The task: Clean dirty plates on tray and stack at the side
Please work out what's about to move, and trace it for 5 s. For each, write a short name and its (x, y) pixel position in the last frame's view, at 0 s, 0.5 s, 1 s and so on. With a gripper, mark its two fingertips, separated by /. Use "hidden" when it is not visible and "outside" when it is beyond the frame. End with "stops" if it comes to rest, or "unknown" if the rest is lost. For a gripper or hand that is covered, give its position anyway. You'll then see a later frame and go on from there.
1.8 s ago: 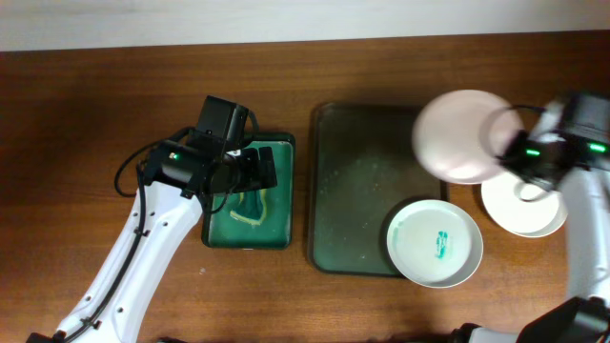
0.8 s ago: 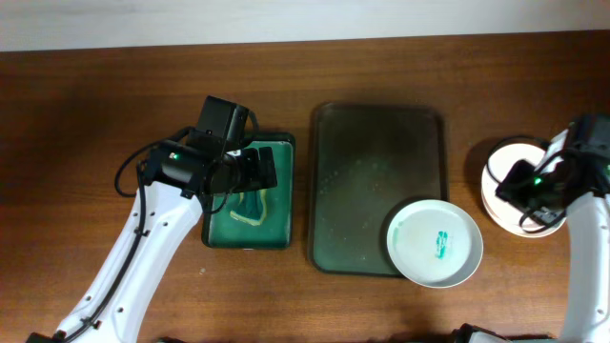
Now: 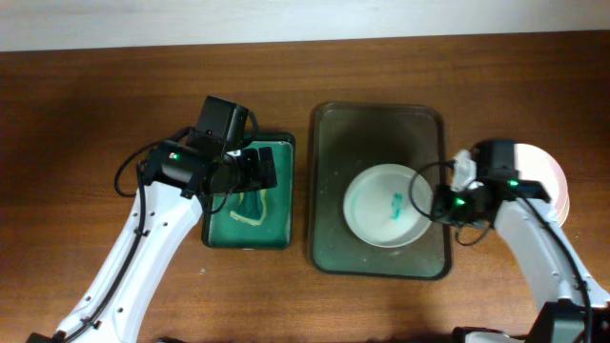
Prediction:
pale blue plate: (388, 205) (381, 203) (374, 202) (367, 200) (366, 202) (372, 201) stops
robot's left gripper: (219, 178)/(268, 170) (219, 178)/(268, 170) (219, 178)/(268, 170) (219, 178)/(268, 170) (219, 177)/(269, 169) (220, 176)/(269, 168) (220, 177)/(269, 168) (219, 178)/(269, 172) (222, 180)/(269, 177) (251, 205)/(259, 205) (240, 194)/(270, 192)
robot's right gripper: (432, 209)/(432, 209) (404, 198)/(423, 199) (399, 234)/(408, 241) (405, 193)/(410, 192) (399, 222)/(418, 227) (409, 223)/(410, 224) (408, 201)/(432, 197) (414, 211)/(416, 211) stops

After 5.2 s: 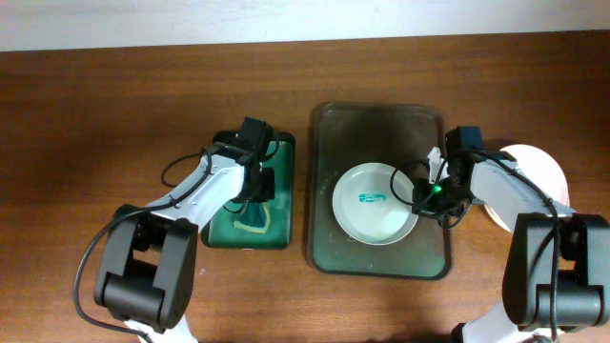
green and yellow sponge: (253, 211) (254, 207) (250, 212) (283, 169) (369, 190) (349, 198) (345, 204) (351, 210) (369, 204) (380, 213) (312, 174)
robot's left gripper: (251, 193)/(260, 193) (242, 192)/(266, 190) (252, 207)/(252, 207) (263, 171)/(263, 171) (381, 182)/(381, 182) (338, 195)/(338, 195) (393, 198)/(393, 198) (372, 218)/(372, 218) (358, 189)/(358, 189) (397, 211)/(397, 211) (324, 170)/(324, 170)

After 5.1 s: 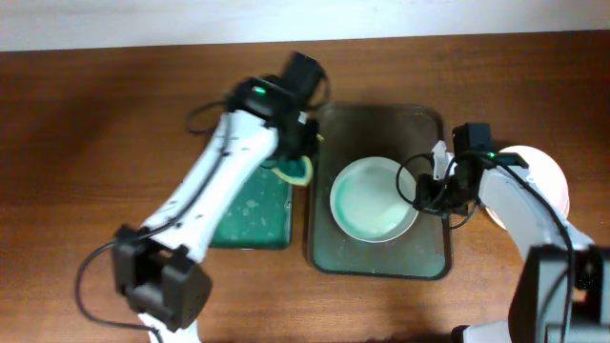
pale blue plate: (374, 199) (380, 192) (387, 184) (393, 178) (396, 178) (397, 177) (397, 176) (415, 177) (461, 185) (508, 192) (526, 195)
green and yellow sponge: (295, 163) (281, 176) (267, 189) (256, 200) stops
robot's left gripper: (298, 151)/(298, 151) (256, 189)/(258, 188) (230, 168)/(278, 162) (221, 159)/(272, 152) stops
robot's right gripper: (415, 205)/(415, 205) (438, 187)/(439, 187) (424, 190)/(424, 190) (432, 180)/(432, 180) (433, 180)/(433, 180) (433, 180)/(433, 180) (432, 179)/(432, 179) (456, 178)/(456, 178) (562, 216)/(562, 216) (495, 149)/(508, 161) (395, 198)/(433, 176)

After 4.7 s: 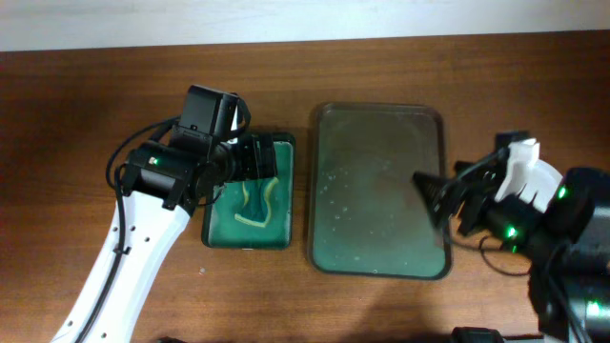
robot's left gripper: (221, 159)/(272, 153) (221, 159)/(272, 153) (221, 159)/(272, 153) (221, 159)/(272, 153) (221, 160)/(272, 153) (133, 166)/(187, 147) (129, 217)/(177, 203) (147, 224)/(191, 211) stops
robot's right gripper: (417, 175)/(455, 165) (403, 205)/(448, 171) (406, 230)/(454, 208) (401, 221)/(447, 200) stops

